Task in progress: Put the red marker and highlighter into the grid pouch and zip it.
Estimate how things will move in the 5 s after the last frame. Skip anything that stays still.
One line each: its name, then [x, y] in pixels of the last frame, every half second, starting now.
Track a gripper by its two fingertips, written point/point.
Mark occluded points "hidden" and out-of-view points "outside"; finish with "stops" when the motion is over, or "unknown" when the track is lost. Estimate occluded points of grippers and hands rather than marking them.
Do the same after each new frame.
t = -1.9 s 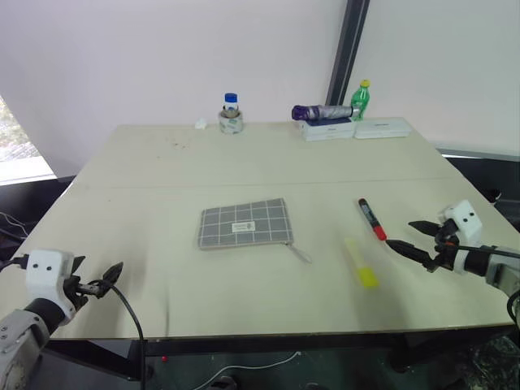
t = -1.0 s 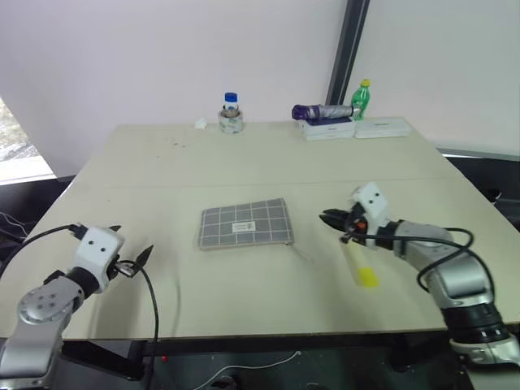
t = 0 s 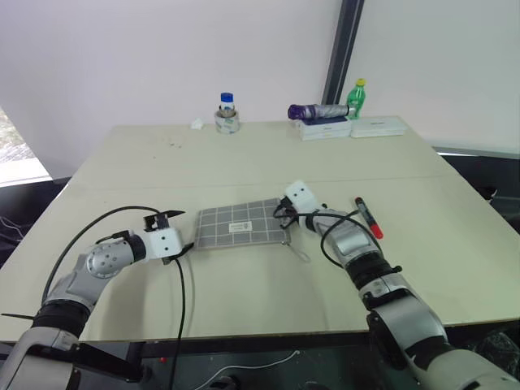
grey grid zipper pouch: [242, 223] [234, 229] [231, 233] [227, 236] [234, 217] [240, 204] [243, 204] [245, 205] [254, 203] [257, 202] [264, 207]
left gripper: [185, 212]/[194, 243] [193, 218]/[198, 250] [205, 234]/[208, 258] [217, 249]/[218, 266] [217, 230]/[219, 235] [219, 213]/[223, 217] [223, 214]/[228, 217] [224, 216]/[229, 219] [234, 217]/[238, 221] [236, 216]/[240, 221] [242, 219]/[246, 224]
right gripper: [278, 210]/[282, 206] [266, 210]/[270, 206] [263, 212]/[267, 208] [260, 213]/[264, 209] [278, 198]/[287, 189] [288, 191]/[302, 178] [280, 196]/[292, 184] [280, 192]/[284, 188] [235, 225]/[238, 221] [244, 235]/[256, 213] [303, 252]/[315, 236]

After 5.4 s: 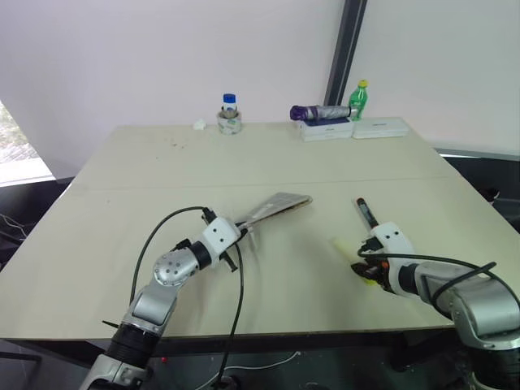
grey grid zipper pouch: [270, 211] [271, 210] [273, 212] [277, 220] [280, 229] [282, 238] [283, 238] [285, 226] [285, 221] [287, 223] [276, 210]
yellow highlighter: [355, 261] [340, 233] [327, 224] [321, 233] [316, 244] [308, 250] [300, 242] [295, 223] [293, 218] [292, 219] [283, 209]
left gripper: [247, 222]/[250, 227] [248, 221]/[251, 226] [250, 223]/[253, 228] [256, 231]/[257, 237] [262, 241]/[261, 248] [266, 252]/[264, 260] [265, 251]/[263, 258] [258, 235]/[261, 241] [256, 229]/[260, 235] [258, 231]/[262, 236] [253, 220]/[257, 226]
right gripper: [350, 266]/[362, 255] [335, 240]/[347, 230] [322, 232]/[335, 222] [317, 241]/[328, 230] [313, 252]/[322, 240] [306, 263]/[314, 249] [308, 270]/[317, 247] [318, 252]/[325, 230] [312, 224]/[316, 220] [310, 219]/[314, 215] [360, 223]/[372, 211]

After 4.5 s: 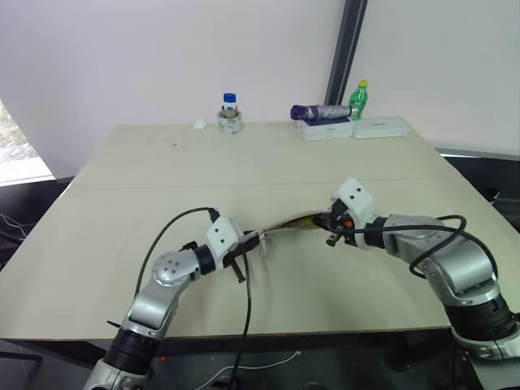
grey grid zipper pouch: [287, 223] [276, 210] [278, 211] [281, 213] [282, 216] [283, 217] [283, 217] [286, 222] [290, 228] [296, 224] [304, 206]
red and black marker: hidden [371, 219] [360, 215] [349, 211] [337, 223] [334, 227] [335, 227] [326, 231] [306, 237] [298, 227] [302, 213]
yellow highlighter: [292, 219] [283, 209] hidden hidden hidden hidden hidden hidden hidden hidden hidden
left gripper: [258, 231]/[262, 236] [253, 220]/[257, 226] [254, 221]/[258, 227] [254, 222]/[258, 228] [255, 225]/[259, 230] [256, 226]/[260, 232] [257, 228]/[261, 234] [260, 233]/[263, 239] [264, 239]/[266, 246] [267, 233]/[269, 239] [273, 212]/[278, 217]
right gripper: [310, 219]/[314, 215] [360, 223]/[372, 211] [357, 220]/[365, 212] [353, 218]/[358, 212] [342, 229]/[346, 222] [340, 232]/[344, 226] [341, 233]/[345, 226] [336, 236]/[339, 229] [315, 242]/[317, 233] [306, 238]/[310, 217] [305, 229]/[320, 197]

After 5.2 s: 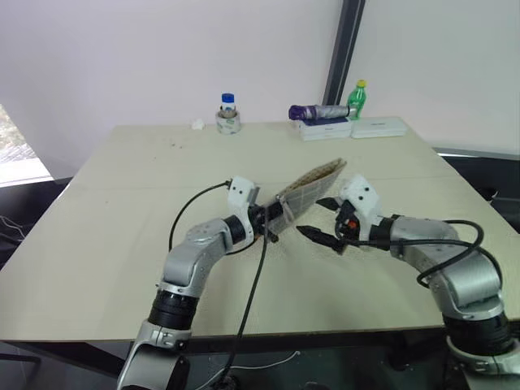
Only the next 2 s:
grey grid zipper pouch: [304, 197] [306, 197] [305, 199] [293, 217] [282, 234]
left gripper: [279, 202]/[284, 207] [283, 203]/[288, 207] [282, 206]/[287, 209] [258, 214]/[267, 230] [233, 223]/[248, 251]
right gripper: [296, 227]/[315, 202] [287, 214]/[293, 207] [314, 197]/[318, 193] [325, 210]/[338, 196] [336, 223]/[358, 199]

